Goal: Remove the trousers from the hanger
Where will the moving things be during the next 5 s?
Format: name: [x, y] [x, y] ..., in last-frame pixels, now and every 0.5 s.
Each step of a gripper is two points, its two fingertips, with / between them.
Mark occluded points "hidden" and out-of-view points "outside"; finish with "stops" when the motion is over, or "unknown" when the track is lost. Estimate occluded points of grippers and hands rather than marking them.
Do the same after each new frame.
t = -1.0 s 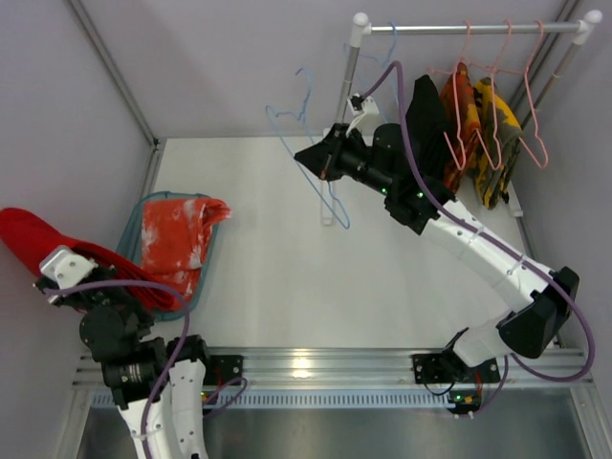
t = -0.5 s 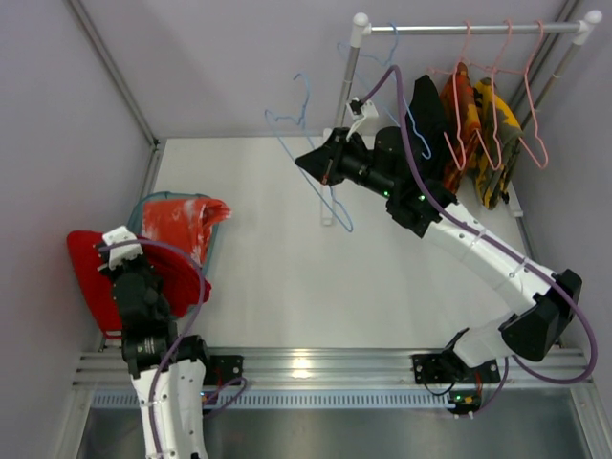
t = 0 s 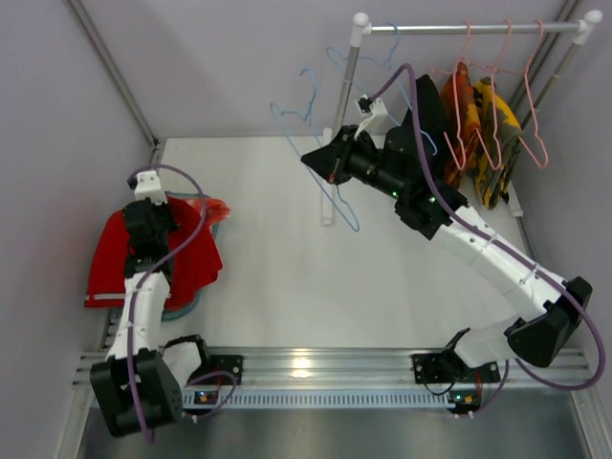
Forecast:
light blue hanger: [314, 154] [324, 151] [363, 146] [386, 146] [440, 144] [452, 147] [436, 121] [417, 91] [411, 91] [415, 100] [414, 98]
robot's left gripper: [159, 209]/[162, 208] [163, 206]/[190, 202] [146, 210]/[175, 201] [157, 240]/[179, 228] [152, 234]/[182, 222] [143, 191]/[178, 187] [141, 176]/[176, 174] [142, 171]/[177, 170] [143, 173]/[177, 171] [153, 188]/[183, 183] [198, 174]/[229, 181]
robot's right gripper: [302, 158]/[302, 158] [312, 154]/[312, 154] [349, 156]/[349, 156] [373, 154]/[373, 154] [416, 153]/[416, 153] [446, 163]/[446, 163] [424, 121]/[424, 121] [403, 86]/[403, 86] [398, 93]/[398, 93] [396, 107]/[404, 108] [407, 109]/[437, 107]

